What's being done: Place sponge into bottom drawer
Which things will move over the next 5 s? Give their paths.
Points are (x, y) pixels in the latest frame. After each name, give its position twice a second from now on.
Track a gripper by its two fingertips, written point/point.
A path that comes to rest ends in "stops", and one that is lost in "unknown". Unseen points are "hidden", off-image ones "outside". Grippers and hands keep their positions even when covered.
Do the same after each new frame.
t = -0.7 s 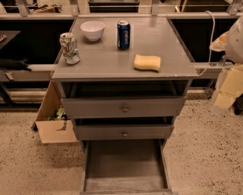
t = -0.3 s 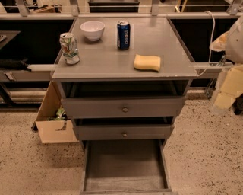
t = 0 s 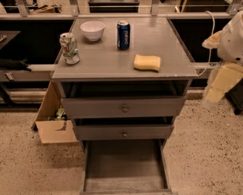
robot gripper with yellow fingers: (206, 105)/(203, 45) (187, 101)/(186, 47) (176, 94)/(177, 45) (168, 86)/(171, 41) (159, 79)/(165, 40) (152, 77)/(159, 43) (148, 79)/(157, 47) (147, 75)/(153, 53) (145, 72)/(149, 58) (145, 72)/(149, 58) (147, 74)/(149, 59)

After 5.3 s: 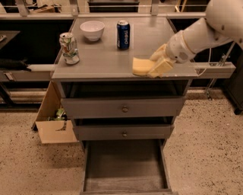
yellow sponge: (147, 67) (145, 75) (145, 85) (145, 105) (145, 135) (145, 140) (144, 149) (143, 158) (140, 160) (138, 163) (137, 164)
robot gripper with yellow fingers: (150, 75)/(150, 60) (148, 82)/(147, 66) (149, 93)/(146, 76) (150, 112)/(146, 95) (151, 141)/(146, 125) (151, 146)/(146, 130) (149, 156)/(145, 141) (146, 164)/(144, 151) (143, 166)/(142, 153) (140, 169)/(140, 157) (139, 171)/(139, 159)

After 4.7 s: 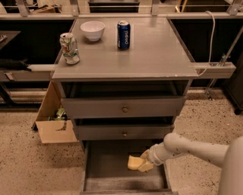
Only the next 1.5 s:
robot gripper with yellow fingers: (139, 170)/(140, 158) (138, 171)/(139, 160) (137, 172)/(138, 162) (136, 173)/(138, 163)

